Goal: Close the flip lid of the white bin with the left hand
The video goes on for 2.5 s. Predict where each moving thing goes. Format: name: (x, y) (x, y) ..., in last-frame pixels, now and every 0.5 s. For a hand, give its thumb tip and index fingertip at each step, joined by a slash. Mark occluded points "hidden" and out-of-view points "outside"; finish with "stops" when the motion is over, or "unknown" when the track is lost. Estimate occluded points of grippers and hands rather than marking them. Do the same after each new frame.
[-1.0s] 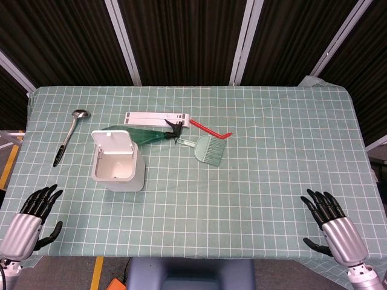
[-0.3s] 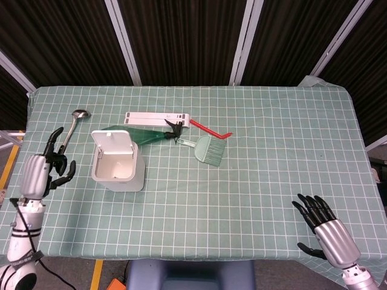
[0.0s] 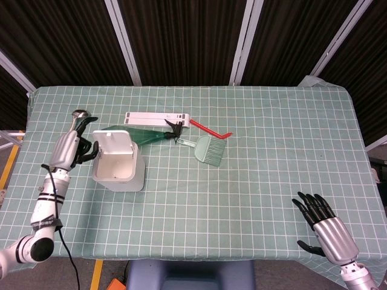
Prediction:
left hand: (97, 142)/(97, 118) (109, 138)/(117, 125) (111, 147)/(119, 135) (107, 157)/(119, 148) (104, 170)/(117, 161) (101, 178)/(115, 168)

